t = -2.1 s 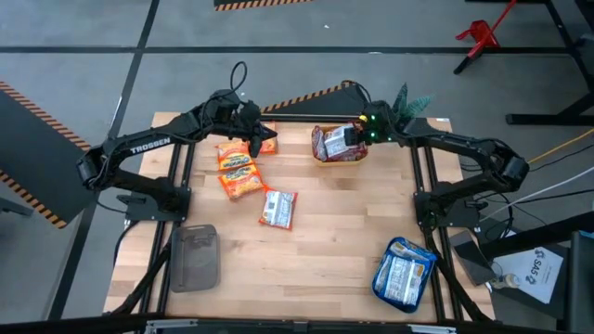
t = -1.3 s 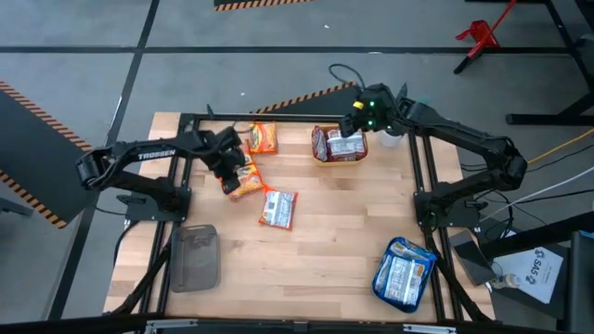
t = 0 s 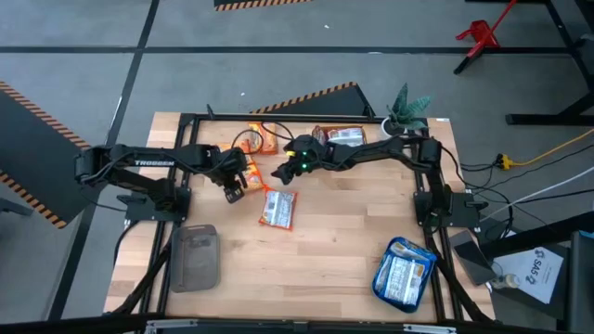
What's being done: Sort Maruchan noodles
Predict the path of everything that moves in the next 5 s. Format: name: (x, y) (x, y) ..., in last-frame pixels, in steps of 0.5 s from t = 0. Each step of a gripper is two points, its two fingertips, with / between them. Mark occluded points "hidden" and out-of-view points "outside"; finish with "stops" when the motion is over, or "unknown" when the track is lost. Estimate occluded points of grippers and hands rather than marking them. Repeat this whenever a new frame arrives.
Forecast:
robot's left gripper: (235, 180)/(239, 187) (222, 178)/(229, 183) (220, 181)/(227, 183) (231, 184)/(237, 183) (229, 187)/(235, 185) (229, 190)/(235, 187) (229, 191)/(234, 189) (229, 191)/(234, 189) (235, 181)/(240, 179) (243, 174)/(247, 172) (237, 168)/(241, 167)
robot's right gripper: (272, 174)/(278, 169) (266, 165)/(273, 161) (266, 163)/(273, 159) (265, 174)/(272, 172) (263, 175)/(270, 174) (261, 183)/(268, 181) (261, 181)/(268, 178) (247, 183)/(255, 180) (253, 189)/(256, 188) (253, 187)/(253, 187) (245, 196)/(245, 196)

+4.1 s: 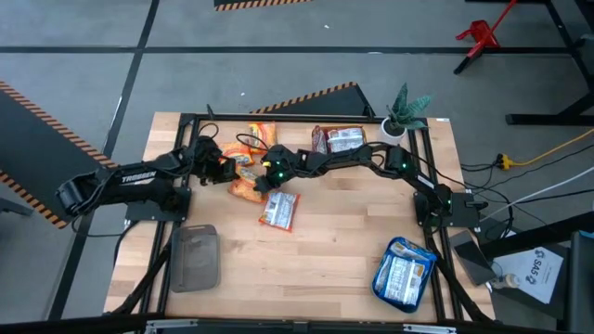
orange ramen packet: (248, 185) (243, 183) (236, 193) (214, 211) (200, 231) (199, 244) (200, 249) stops
robot's left gripper: (237, 180)/(241, 178) (245, 172)/(248, 170) (233, 167)/(237, 168) (214, 161)/(216, 163) (197, 157)/(199, 160) (193, 154)/(195, 156) (192, 151)/(195, 153) (190, 163)/(193, 165) (189, 163)/(191, 166) (225, 163)/(226, 165) (245, 164)/(247, 166)
robot's right gripper: (254, 189)/(255, 189) (252, 187)/(252, 187) (244, 203)/(244, 203) (230, 218)/(230, 218) (207, 240)/(207, 240) (209, 255)/(209, 255) (205, 251)/(206, 249) (208, 247)/(210, 239) (283, 209)/(286, 202) (335, 175)/(342, 169) (297, 212)/(310, 208)

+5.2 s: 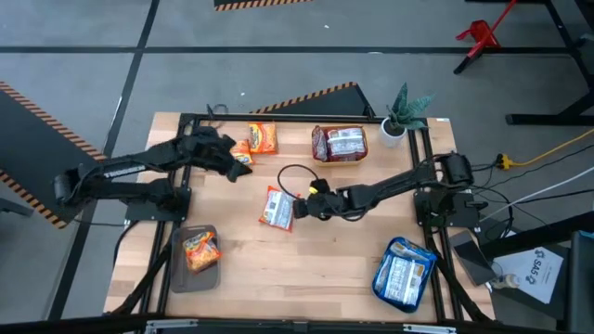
orange ramen packet with white label: (279, 209) (279, 209) (279, 208) (277, 207) (278, 209) (277, 210) (276, 210) (272, 210) (260, 213) (231, 219) (215, 235)
robot's left gripper: (250, 170)/(253, 172) (264, 189)/(268, 193) (268, 200)/(271, 204) (262, 202)/(265, 206) (262, 200)/(265, 204) (261, 200)/(265, 204) (261, 201)/(265, 205) (259, 204)/(263, 207) (251, 191)/(254, 193) (233, 179)/(232, 179) (222, 174)/(220, 175)
robot's right gripper: (293, 208)/(306, 206) (291, 210)/(304, 208) (290, 208)/(303, 207) (290, 208)/(303, 207) (290, 205)/(302, 204) (288, 207)/(301, 207) (278, 211)/(289, 213) (275, 208)/(279, 208) (262, 213)/(264, 212) (228, 225)/(228, 225) (212, 241)/(213, 240)

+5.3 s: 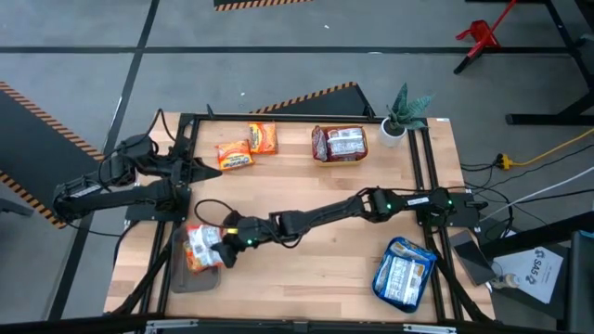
orange ramen packet: (201, 252) (201, 254) (201, 254) (201, 254) (200, 254) (200, 253) (200, 253) (200, 253) (200, 253) (198, 259) (197, 266)
orange ramen packet with white label: (205, 245) (204, 248) (203, 250) (203, 250) (202, 250) (201, 251) (201, 252) (201, 252) (201, 252) (198, 258) (194, 264)
robot's left gripper: (222, 173)/(220, 174) (222, 173)/(220, 174) (222, 175)/(220, 176) (222, 175)/(220, 176) (222, 174)/(221, 174) (222, 173)/(221, 174) (223, 181)/(224, 182) (224, 207)/(224, 209) (226, 230)/(226, 232) (207, 239)/(207, 239) (216, 241)/(216, 241)
robot's right gripper: (211, 246)/(213, 244) (211, 243)/(217, 234) (226, 250)/(227, 249) (222, 250)/(222, 250) (220, 260)/(220, 260) (219, 245)/(219, 245) (224, 262)/(224, 262) (269, 224)/(269, 224) (281, 213)/(281, 213) stops

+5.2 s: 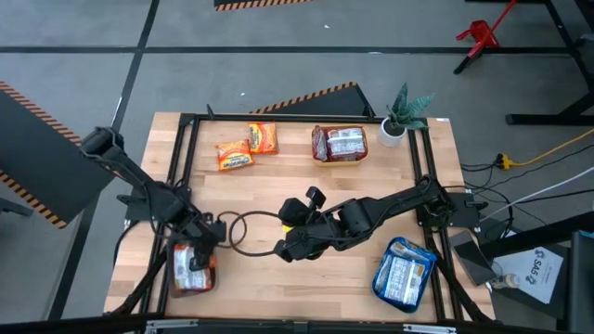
orange ramen packet: (197, 268) (194, 272) (197, 269) (203, 272) (211, 261) (213, 251) (213, 248) stops
orange ramen packet with white label: (192, 266) (188, 272) (190, 271) (195, 273) (203, 264) (204, 256) (203, 252) stops
gray plastic container: (192, 264) (190, 269) (191, 267) (196, 269) (203, 259) (204, 252) (205, 250) stops
robot's left gripper: (213, 253)/(213, 253) (204, 264)/(204, 264) (205, 252)/(205, 252) (214, 255)/(214, 255) (215, 244)/(215, 244) (223, 223)/(223, 223) (218, 226)/(218, 228) (220, 193)/(221, 200) (216, 159)/(219, 165) (237, 131)/(241, 137) (243, 130)/(247, 137)
robot's right gripper: (279, 216)/(279, 216) (280, 217)/(280, 217) (280, 220)/(280, 220) (281, 220)/(281, 220) (281, 209)/(281, 209) (275, 194)/(280, 186) (267, 193)/(271, 185) (256, 203)/(259, 194) (252, 192)/(256, 184) (282, 142)/(286, 134) (306, 113)/(309, 106)

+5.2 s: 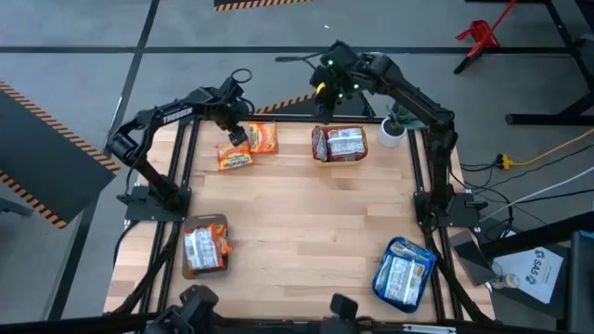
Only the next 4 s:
orange ramen packet: (234, 155) (239, 163) (244, 171) (249, 180) (253, 188) stops
robot's left gripper: (237, 127)/(242, 136) (233, 139)/(240, 147) (236, 159)/(241, 164) (254, 165)/(258, 171) (269, 188)/(272, 195) (272, 164)/(275, 172) (243, 133)/(247, 142) (234, 171)/(239, 176) (237, 177)/(243, 180)
robot's right gripper: (311, 108)/(314, 101) (318, 100)/(321, 94) (319, 104)/(322, 98) (320, 114)/(322, 108) (332, 132)/(333, 127) (353, 140)/(353, 132) (368, 145)/(368, 137) (312, 163)/(313, 160) (281, 171)/(285, 168)

